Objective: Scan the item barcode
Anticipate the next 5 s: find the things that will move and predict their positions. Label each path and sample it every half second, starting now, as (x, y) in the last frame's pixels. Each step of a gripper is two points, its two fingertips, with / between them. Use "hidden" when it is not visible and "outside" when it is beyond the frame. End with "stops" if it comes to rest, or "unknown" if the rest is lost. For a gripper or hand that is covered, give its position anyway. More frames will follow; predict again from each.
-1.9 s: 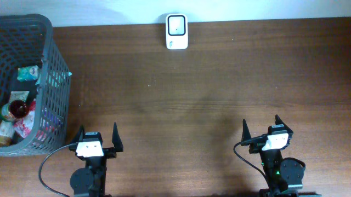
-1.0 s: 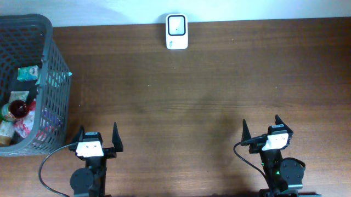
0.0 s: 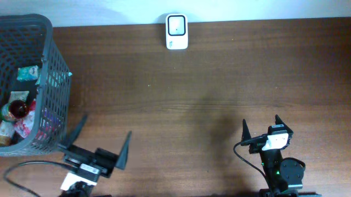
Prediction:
red and purple packet: (35, 121) (35, 121) (35, 121) (35, 121) (35, 121) (35, 121) (35, 121) (35, 121) (36, 121) (38, 121) (35, 111)
robot's left gripper: (86, 112)/(127, 129) (47, 37)/(94, 47) outside/(23, 30) outside/(4, 60) outside/(1, 67) outside/(2, 69) outside/(11, 78) (18, 108)/(39, 87) (29, 128)/(47, 105) (39, 125)/(47, 115) (41, 115)/(41, 115)

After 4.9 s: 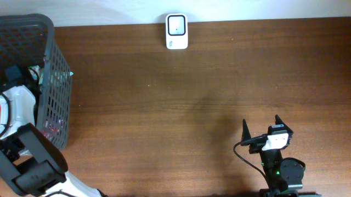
red and purple packet: (38, 123) (21, 63) (83, 61) (184, 88) stops
white tube with gold cap: hidden (14, 118) (14, 118) (14, 118) (14, 118) (14, 118) (14, 118) (13, 118) (10, 113) (16, 94) (77, 92)
brown jar with green lid: hidden (22, 78) (22, 78) (22, 78) (22, 78) (22, 78) (22, 78) (22, 78) (22, 78) (22, 82) (22, 86)
robot's left gripper: (44, 120)/(44, 120) outside (117, 31)/(117, 31) (177, 75)/(188, 74) (68, 23)/(99, 8) outside/(22, 73) outside/(26, 110) (2, 125)/(24, 124) (17, 133)/(19, 132) outside (73, 51)/(75, 50)

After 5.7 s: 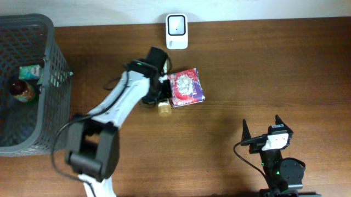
red and purple packet: (185, 88) (195, 87) (202, 87) stops
white tube with gold cap: (164, 89) (172, 90) (178, 90) stops
robot's left gripper: (163, 101)/(165, 100) (179, 96)/(181, 96) (167, 96)/(186, 95) (48, 47)/(80, 29) outside/(5, 78) (7, 145)/(19, 119) (5, 148)/(20, 125) (18, 147)/(29, 130) (25, 148)/(36, 132) (23, 147)/(34, 132) (33, 147)/(37, 143)

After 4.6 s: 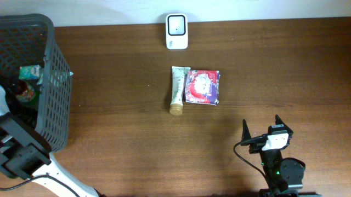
small orange pack: hidden hidden hidden hidden (75, 27) (133, 59) (165, 92) stops
robot's left gripper: (24, 147)/(35, 132) (34, 145)/(35, 144) (28, 148)/(39, 133) (23, 129)/(23, 129) outside (142, 56)/(142, 56) (157, 89)/(174, 92) (92, 6)/(116, 2) outside/(11, 41) outside/(20, 65) (3, 89)/(21, 66)

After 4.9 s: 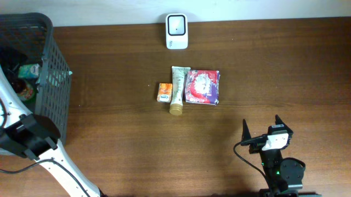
grey plastic basket: (29, 83) (29, 83) (29, 83) (30, 85) (32, 91) stops
brown jar with green lid: (23, 90) (23, 90) (23, 90) (24, 92) (26, 98) (27, 100) (27, 100) (27, 100) (27, 100) hidden (138, 43)
small teal pack: (29, 71) (29, 71) (29, 71) (30, 73) (31, 78) stops
robot's left gripper: (2, 89)/(20, 67) (8, 65)/(9, 65) (23, 133)/(23, 133) (31, 149)/(31, 149) outside/(1, 85) outside/(6, 70) (6, 102)/(24, 81) (15, 109)/(32, 90) (18, 105)/(27, 94) outside (124, 45)/(138, 40)

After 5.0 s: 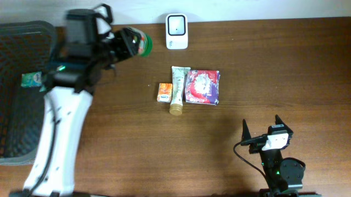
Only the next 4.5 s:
brown jar with green lid: (138, 43) (143, 78) stops
robot's left gripper: (124, 45)/(138, 40) (135, 71)/(148, 69) (124, 40)/(147, 36) (130, 42)/(131, 41) (150, 74)/(150, 74) (137, 68)/(165, 69) (37, 10)/(73, 0) outside/(10, 48) (28, 92)/(47, 71) (45, 96)/(58, 75)

